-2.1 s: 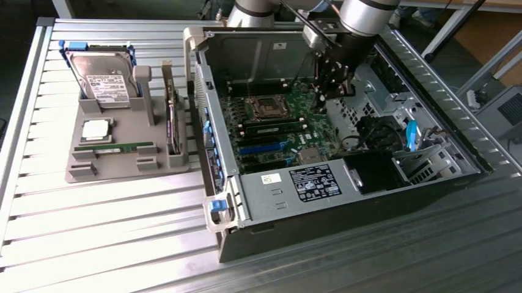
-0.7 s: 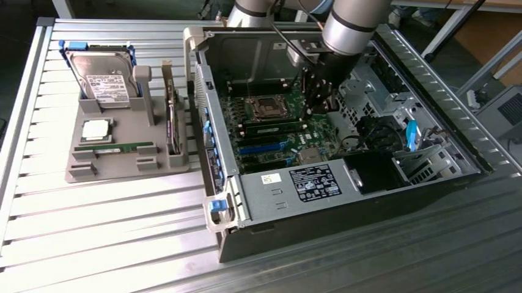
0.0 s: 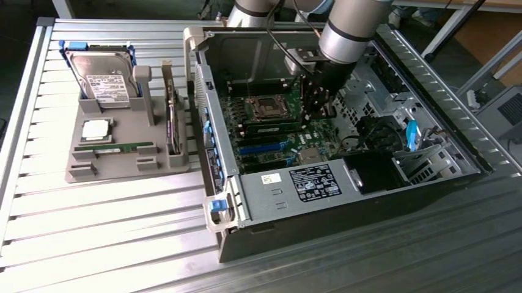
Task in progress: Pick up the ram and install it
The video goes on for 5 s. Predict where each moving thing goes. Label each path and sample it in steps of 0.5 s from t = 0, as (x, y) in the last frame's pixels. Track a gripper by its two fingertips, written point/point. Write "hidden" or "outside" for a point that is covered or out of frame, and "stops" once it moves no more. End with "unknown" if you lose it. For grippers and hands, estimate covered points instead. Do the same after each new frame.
gripper: (304, 123)/(304, 123) (306, 119)/(306, 119) (286, 121)/(286, 121) (268, 123)/(268, 123) (260, 128)/(260, 128) (273, 123)/(273, 123) (286, 119)/(286, 119) (298, 112)/(298, 112) (306, 107)/(306, 107) (310, 105)/(310, 105) (310, 105)/(310, 105)

